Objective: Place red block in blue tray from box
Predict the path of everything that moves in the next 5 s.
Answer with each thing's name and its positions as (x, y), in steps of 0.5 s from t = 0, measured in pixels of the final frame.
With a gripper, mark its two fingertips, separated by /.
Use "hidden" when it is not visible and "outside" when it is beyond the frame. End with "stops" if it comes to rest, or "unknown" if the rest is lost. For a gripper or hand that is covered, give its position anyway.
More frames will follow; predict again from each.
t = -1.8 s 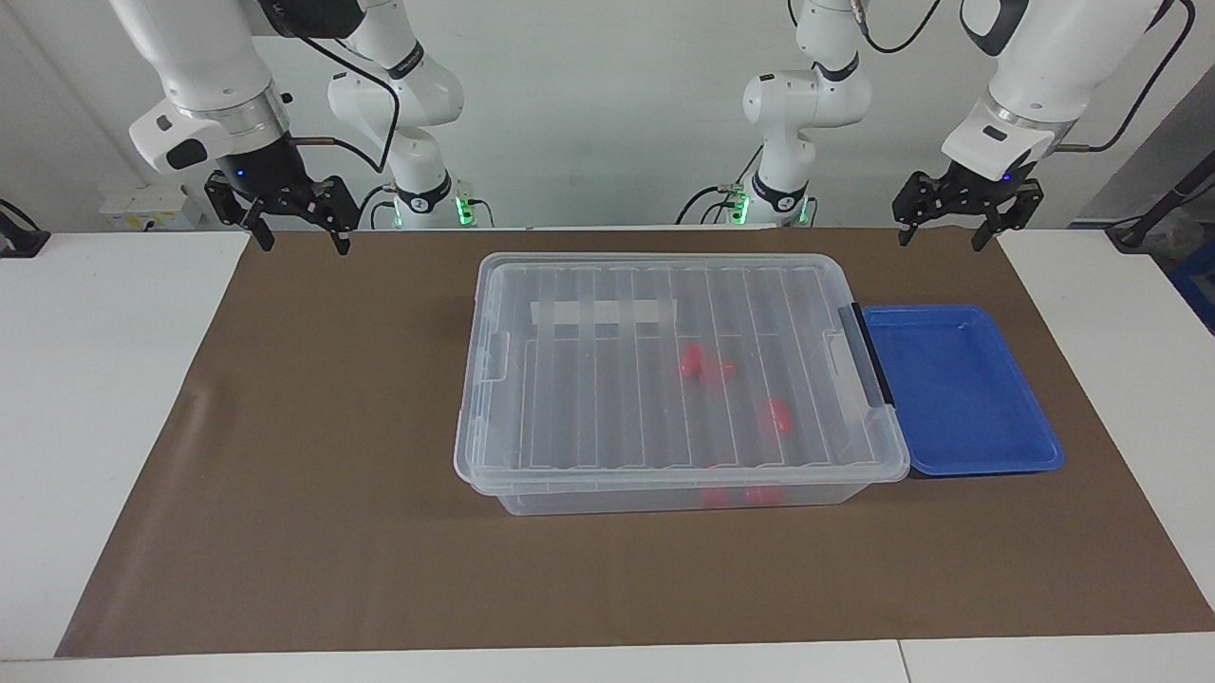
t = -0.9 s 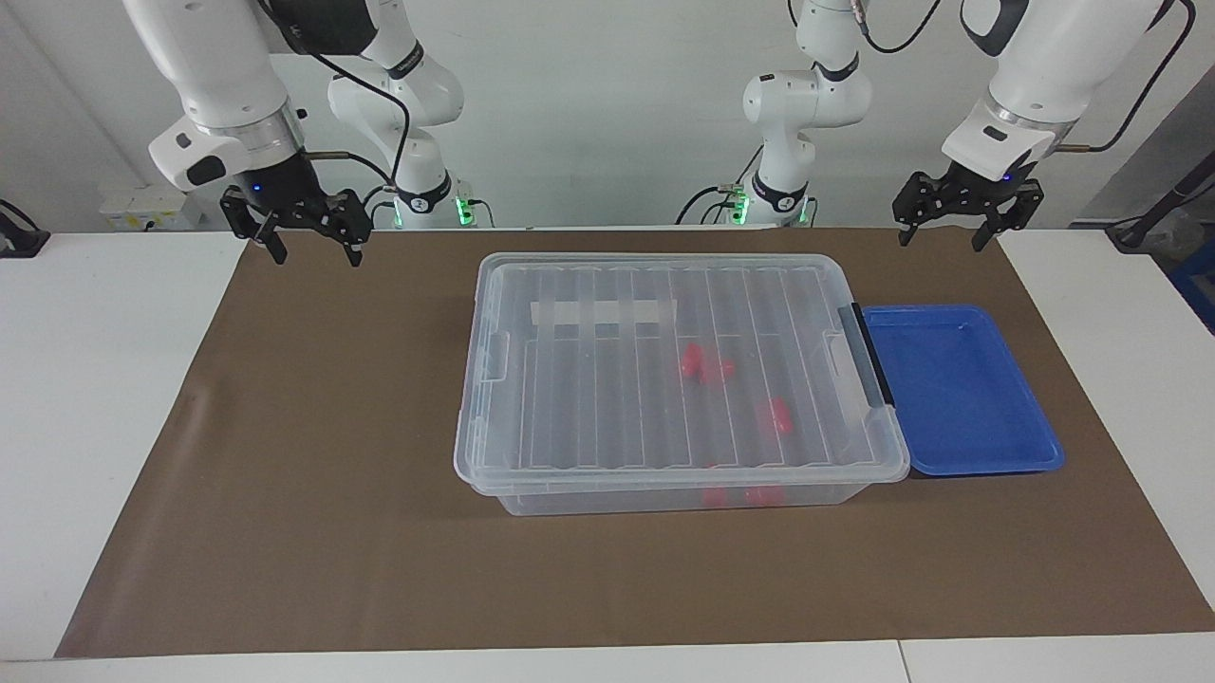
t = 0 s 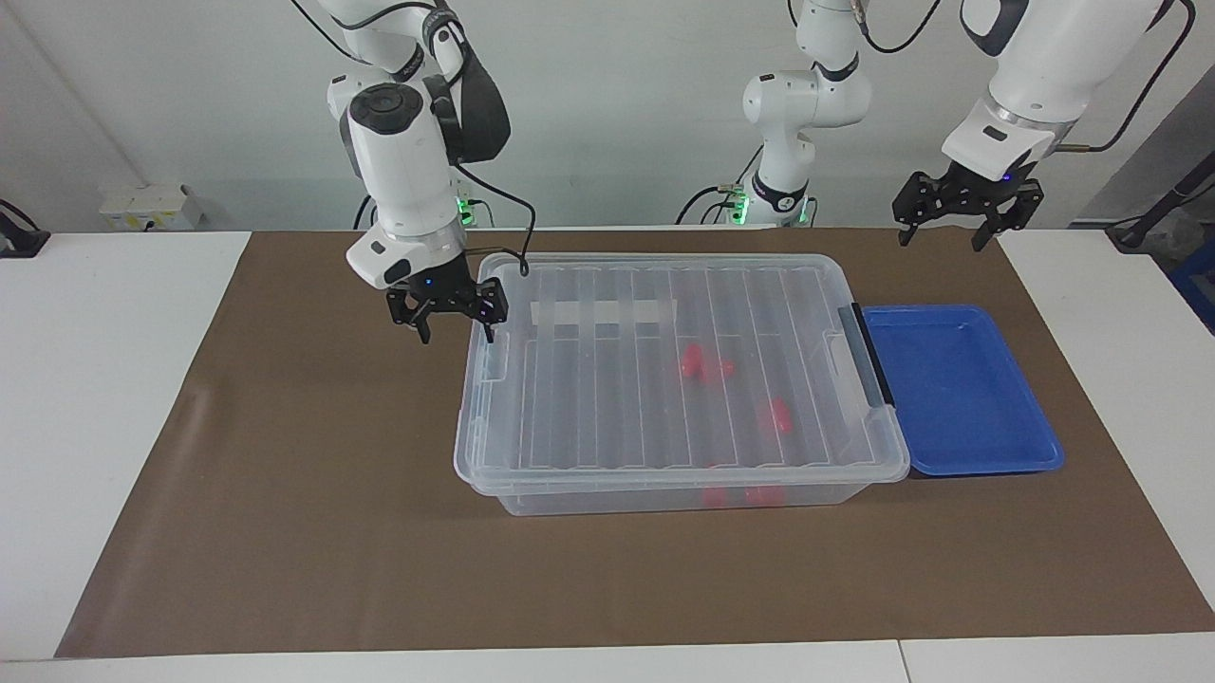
clear plastic lid: (674, 366) (674, 366) (673, 366) (644, 366) (602, 366) (559, 366) (518, 366) stops
robot's left gripper: (908, 240)/(976, 244) (908, 240)/(976, 244) (908, 240)/(976, 244) (908, 240)/(976, 244) (908, 240)/(976, 244) (906, 240)/(974, 244) (897, 247)/(962, 242) (849, 280)/(906, 267) (782, 311)/(834, 297) (767, 362)/(818, 348) (762, 388)/(811, 375)
robot's right gripper: (430, 340)/(489, 339) (434, 350)/(491, 350) (420, 354)/(477, 354) (390, 361)/(448, 360) (346, 368)/(405, 365) (308, 371)/(368, 366) (265, 372)/(326, 364) (260, 370)/(322, 362) (269, 337)/(332, 328) (276, 284)/(342, 285) (270, 263)/(338, 266)

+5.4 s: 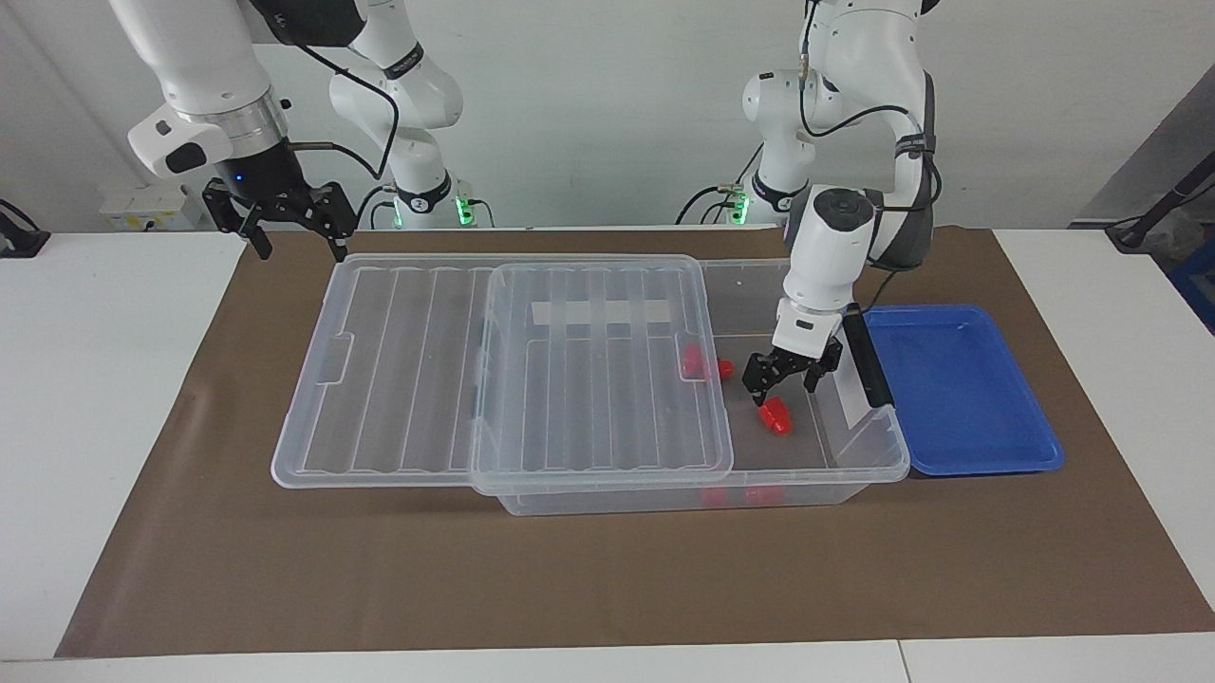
red block: (775, 414) (775, 414) (775, 414) (775, 414) (775, 414) (775, 415) (779, 418) (794, 410) (816, 368) (869, 311) (969, 289)
robot's left gripper: (762, 402)/(809, 389) (756, 420)/(801, 408) (755, 423)/(799, 411) (756, 423)/(800, 412) (756, 423)/(800, 412) (754, 424)/(797, 414) (766, 426)/(784, 422) (781, 423)/(798, 419) (806, 378)/(825, 371) (838, 303)/(859, 295) (977, 287)/(1000, 284)

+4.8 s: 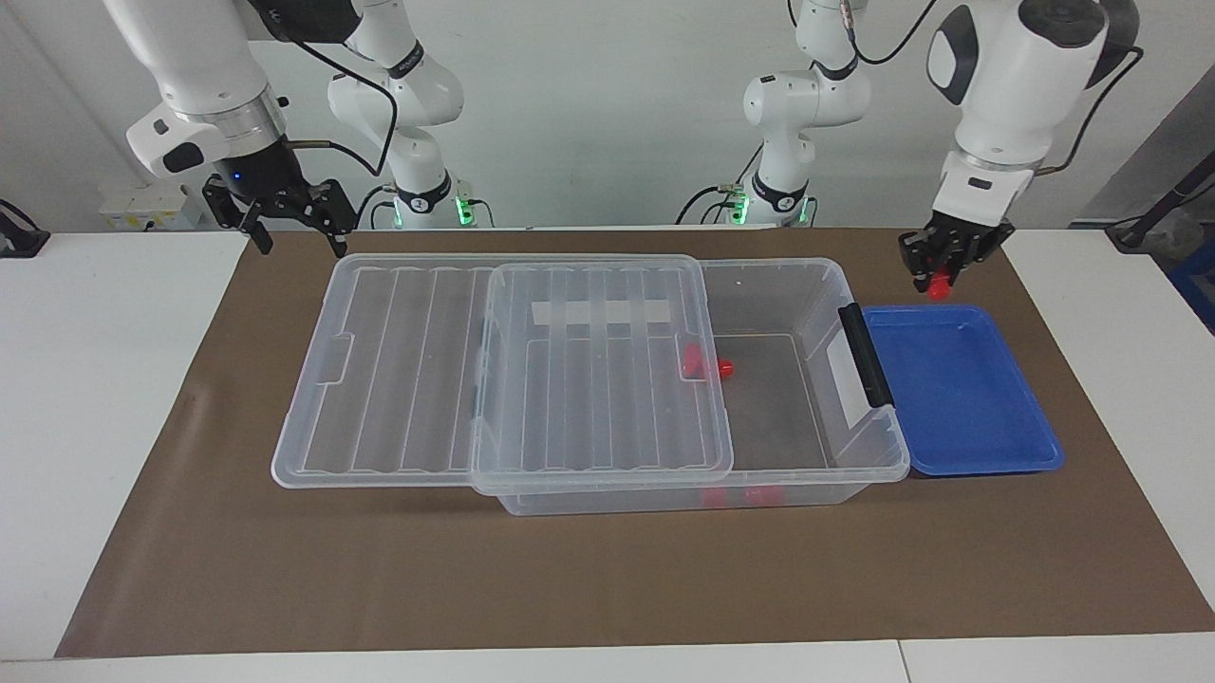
clear plastic lid: (509, 366) (509, 366) (509, 366) (509, 366) (509, 366) (522, 366) (549, 366) (582, 366) (627, 366) (643, 366) (666, 366)
red block: (938, 285) (1015, 297) (974, 357) (968, 368) (945, 390) stops
robot's left gripper: (924, 286)/(946, 281) (1001, 304)/(1025, 302) (958, 366)/(979, 365) (953, 374)/(973, 372) (936, 392)/(954, 392) (933, 396)/(953, 396) (927, 392)/(973, 392) (964, 356)/(1016, 359) (971, 309)/(1036, 312) (949, 286)/(1014, 289) (927, 232)/(992, 235)
robot's right gripper: (270, 248)/(339, 252) (280, 281)/(306, 283) (287, 331)/(287, 331) (278, 381)/(278, 381) (283, 399)/(284, 399) (298, 400)/(299, 400) (330, 393)/(330, 393) (373, 389)/(374, 389) (416, 380)/(416, 380) (438, 374)/(439, 374) (450, 368)/(451, 368)

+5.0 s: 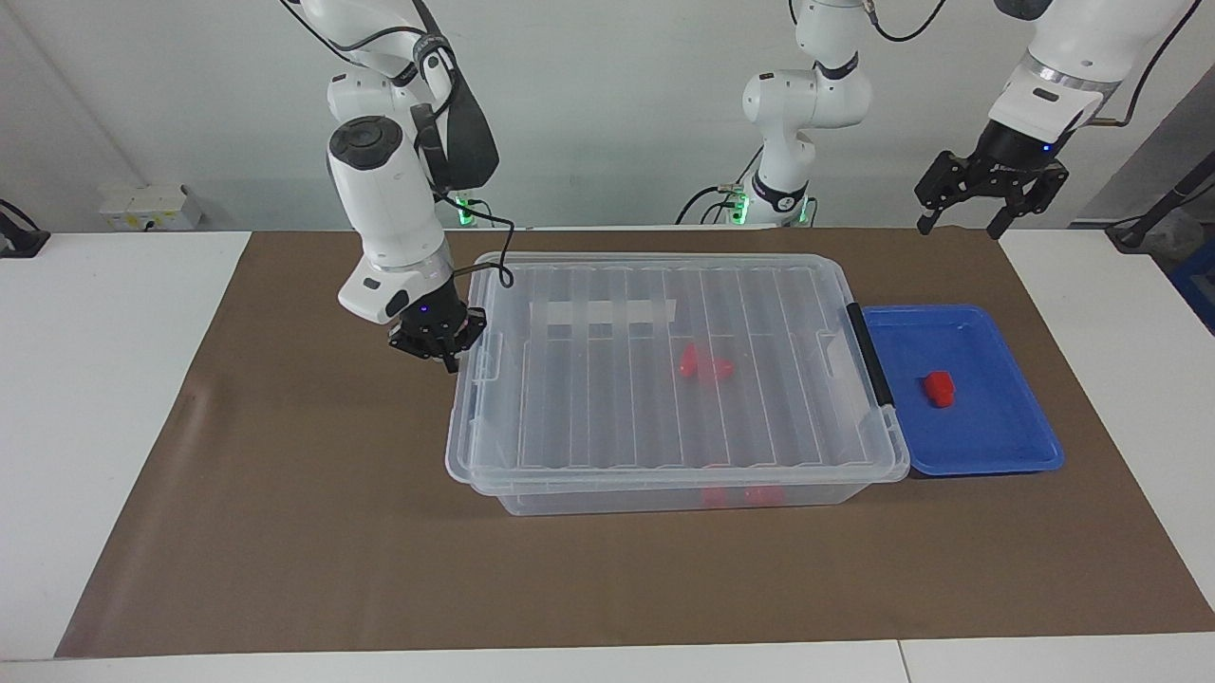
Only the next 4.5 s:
robot's left gripper: (927, 231)/(993, 234) (892, 232)/(958, 237) (878, 229)/(945, 231) (914, 235)/(980, 235) (912, 254)/(978, 254) (913, 274)/(978, 274) (907, 307)/(970, 305) (905, 307)/(969, 306) (905, 291)/(969, 291) (876, 290)/(941, 292)
robot's right gripper: (451, 368)/(452, 368) (456, 367)/(456, 367) (425, 355)/(434, 354) (327, 321)/(389, 319) (292, 295)/(363, 294) (272, 262)/(344, 263) (245, 243)/(315, 248) (253, 239)/(323, 243) (265, 239)/(336, 242) (268, 240)/(337, 243)

